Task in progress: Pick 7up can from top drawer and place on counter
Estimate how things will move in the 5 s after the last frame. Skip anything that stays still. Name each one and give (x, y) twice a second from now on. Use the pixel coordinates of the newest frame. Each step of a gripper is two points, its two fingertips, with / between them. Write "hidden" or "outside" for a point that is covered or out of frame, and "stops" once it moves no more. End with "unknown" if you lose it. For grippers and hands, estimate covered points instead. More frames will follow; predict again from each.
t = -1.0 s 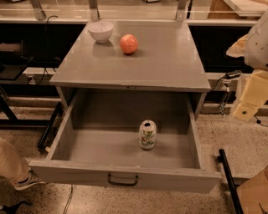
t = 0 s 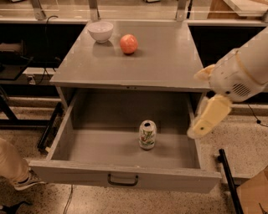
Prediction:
7up can: (147, 135) (147, 135) (147, 135) (147, 135) (147, 135) (147, 135) (147, 135) (147, 135) (146, 137) (164, 124) (183, 110)
robot gripper with yellow fingers: (189, 135)/(195, 76) (174, 135)/(183, 82) (160, 136)/(172, 87) (158, 142)/(172, 95) (156, 147)/(171, 104) (153, 150)/(168, 111) (145, 148)/(158, 115) (137, 146)/(149, 118) (136, 140)/(144, 122) (154, 126)/(162, 109) (172, 112)/(180, 96)

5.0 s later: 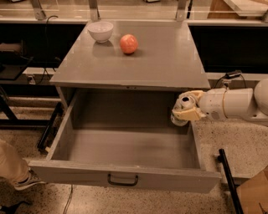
7up can: (183, 110) (183, 103) (190, 81) (191, 64) (181, 62) (170, 60) (163, 60) (162, 59) (161, 60) stops
robot gripper with yellow fingers: (172, 112)/(180, 96) (173, 105)/(180, 88) (179, 83)/(187, 65) (180, 65)/(189, 47) (170, 62)/(179, 46) (160, 60)/(169, 44) (154, 60)/(163, 44) (151, 59)/(161, 43) (151, 60)/(161, 43) (154, 65)/(167, 43) (165, 65)/(180, 37)

